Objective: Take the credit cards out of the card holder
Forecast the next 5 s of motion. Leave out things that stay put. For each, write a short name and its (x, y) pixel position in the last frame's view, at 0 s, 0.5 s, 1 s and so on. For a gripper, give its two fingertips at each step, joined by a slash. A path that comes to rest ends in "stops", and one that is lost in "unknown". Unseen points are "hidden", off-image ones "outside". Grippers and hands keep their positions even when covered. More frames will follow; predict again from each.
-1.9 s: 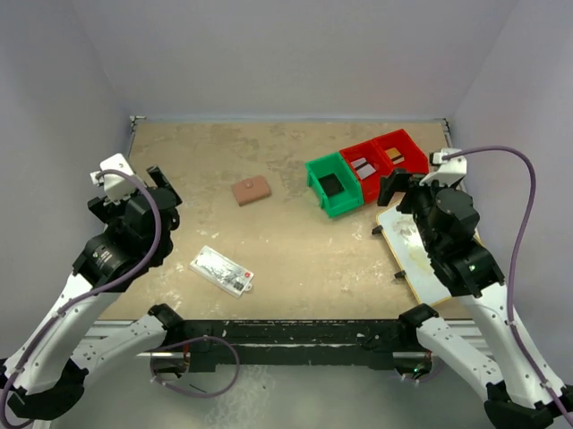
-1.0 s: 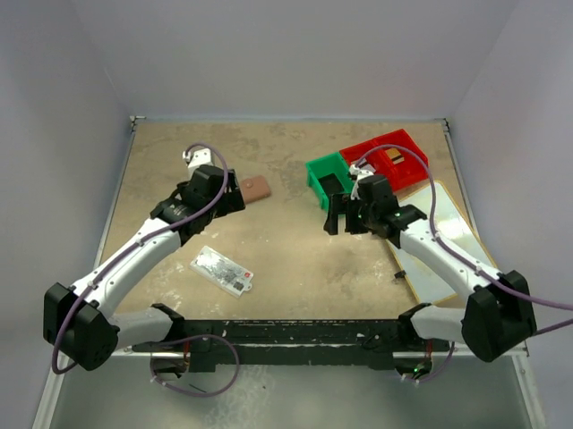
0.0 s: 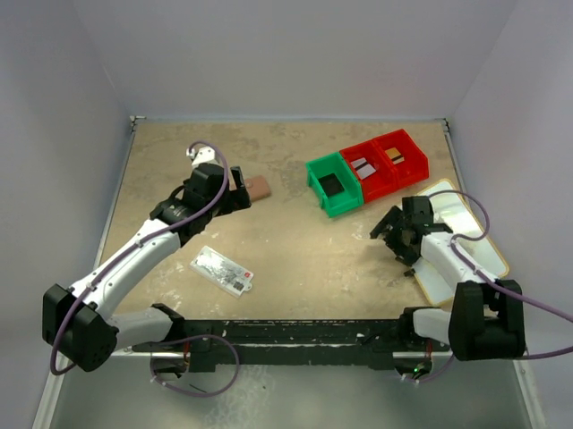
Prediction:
brown card holder: (252, 190) (252, 190) (252, 190) (252, 190) (252, 190) (252, 190) (252, 190) (251, 190) (239, 189) stops
green and red bin set: (367, 173) (367, 173) (367, 173) (367, 173) (367, 173) (367, 173) (355, 175) (334, 179) (317, 182) stops
yellow-framed whiteboard: (445, 240) (459, 234) (470, 231) (476, 230) stops
clear plastic stationery packet: (221, 271) (221, 271) (221, 271) (221, 271) (221, 271) (221, 271) (221, 271) (220, 271) (191, 273) (177, 273) (176, 273)
robot's left gripper: (217, 203)/(248, 196) (215, 204)/(246, 197) (215, 204)/(246, 197) (217, 204)/(248, 197) (214, 206)/(245, 199) (228, 223)/(256, 214) (243, 257)/(269, 249) (239, 265)/(262, 252) (202, 256)/(221, 237) (172, 240)/(192, 220) (207, 187)/(225, 175)
robot's right gripper: (373, 237)/(396, 256) (395, 236)/(415, 258) (396, 220)/(417, 238) (402, 210)/(426, 227) (369, 185)/(388, 190) (350, 171)/(367, 170) (330, 185)/(345, 182) (301, 187)/(316, 184) (284, 189)/(299, 184) (285, 187)/(302, 181) (298, 191)/(319, 187)

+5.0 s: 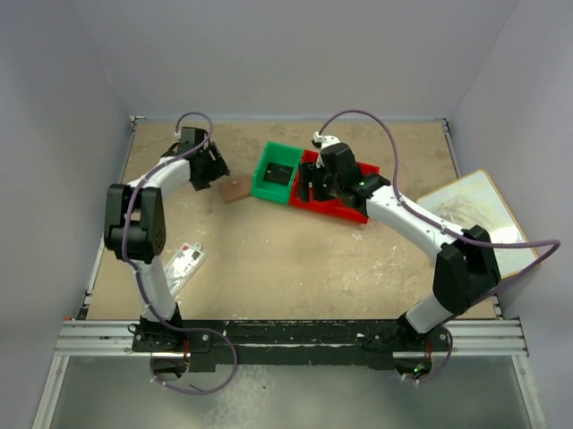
brown card holder: (237, 189) (237, 189) (235, 200) (252, 233) (271, 265) stops
robot's left gripper: (211, 186)/(229, 175) (221, 197)/(229, 191) (222, 201)/(223, 201) (232, 249)/(233, 248) (256, 262)/(258, 262) (238, 249)/(254, 248) (230, 240)/(246, 237) (228, 237)/(244, 233) (228, 242)/(244, 238) (227, 258)/(249, 249) (230, 263)/(251, 254)
robot's right gripper: (299, 193)/(320, 189) (302, 198)/(323, 195) (304, 199)/(325, 197) (297, 216)/(314, 207) (293, 197)/(314, 196) (287, 178)/(309, 180) (289, 180)/(309, 180) (288, 200)/(307, 199) (281, 205)/(301, 203) (299, 195)/(309, 194) (310, 203)/(314, 202)

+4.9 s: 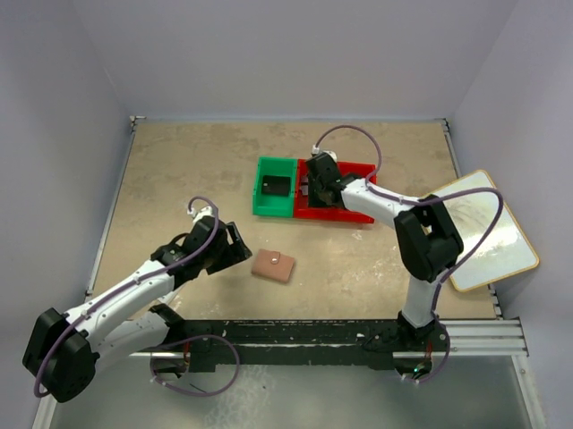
robot's left gripper: (230, 263)/(251, 254) (230, 264)/(251, 256) (233, 266)/(253, 258) (235, 269)/(255, 261) (235, 269)/(255, 261) (235, 270)/(255, 262) (241, 277)/(258, 268) (250, 283)/(265, 272) (251, 275)/(262, 266) (253, 268)/(259, 264) (253, 268)/(259, 265)
robot's right gripper: (311, 203)/(315, 203) (306, 196)/(308, 196) (309, 194)/(311, 194) (307, 190)/(309, 190) (312, 182)/(315, 182) (312, 178)/(316, 178) (278, 212)/(288, 207) (274, 253)/(284, 246) (277, 276)/(284, 273) (274, 260)/(282, 256) (263, 271)/(272, 266)

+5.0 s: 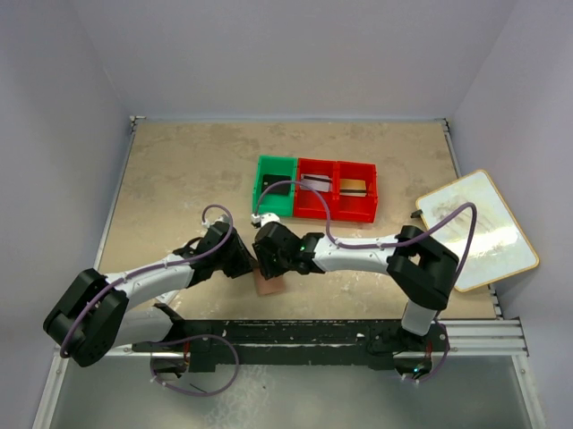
robot's left gripper: (253, 268)/(259, 265) (253, 268)/(258, 264) (252, 267)/(256, 265) (252, 268)/(257, 266) (252, 268)/(257, 265) (253, 268)/(257, 265) (252, 268)/(256, 265) (252, 268)/(256, 265) (231, 260)/(251, 248) (216, 251)/(237, 237) (245, 261)/(262, 254)
robot's right gripper: (263, 271)/(272, 267) (268, 271)/(274, 268) (279, 269)/(279, 269) (274, 270)/(283, 267) (267, 274)/(277, 270) (273, 273)/(275, 272) (287, 268)/(292, 267) (288, 267)/(290, 267) (277, 255)/(277, 255) (274, 255)/(274, 255) (311, 274)/(311, 274)

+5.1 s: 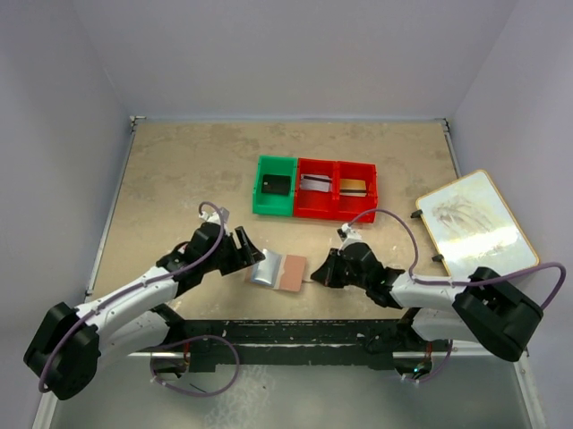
robot's left gripper: (246, 263)/(264, 257) (255, 263)/(271, 259) (252, 263)/(267, 259) (260, 267)/(270, 265) (257, 262)/(270, 259) (251, 258)/(265, 255) (252, 260)/(266, 257) (249, 260)/(263, 257) (247, 261)/(260, 258) (259, 261)/(271, 259) (271, 263)/(282, 262)
robot's right gripper: (312, 276)/(312, 276) (309, 274)/(309, 274) (310, 274)/(310, 274) (311, 274)/(311, 274) (306, 269)/(306, 269) stops

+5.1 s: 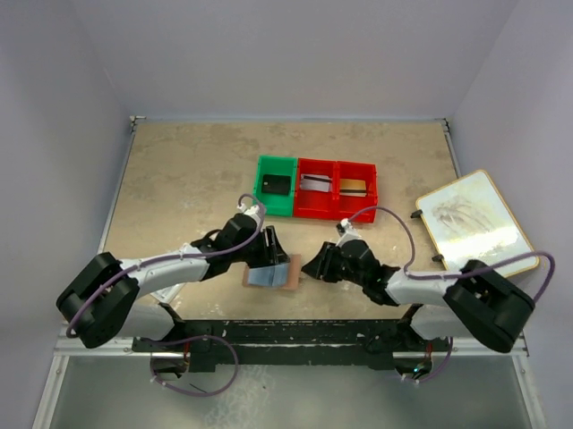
robot's left gripper: (276, 262)/(289, 260) (286, 263)/(299, 261) (287, 268)/(300, 265) (266, 256)/(286, 255) (254, 264)/(271, 265) (256, 268)/(271, 269) (263, 268)/(276, 268) (283, 269)/(295, 270) (287, 279)/(299, 279) (272, 264)/(288, 265) (256, 268)/(273, 269)
robot's right gripper: (303, 268)/(309, 269) (313, 255)/(318, 256) (296, 266)/(296, 266) (300, 279)/(300, 279) (300, 278)/(300, 278) (300, 278)/(300, 278) (300, 278)/(300, 278) (299, 276)/(299, 277) (311, 267)/(313, 267) (302, 270)/(307, 270) (298, 275)/(302, 275)

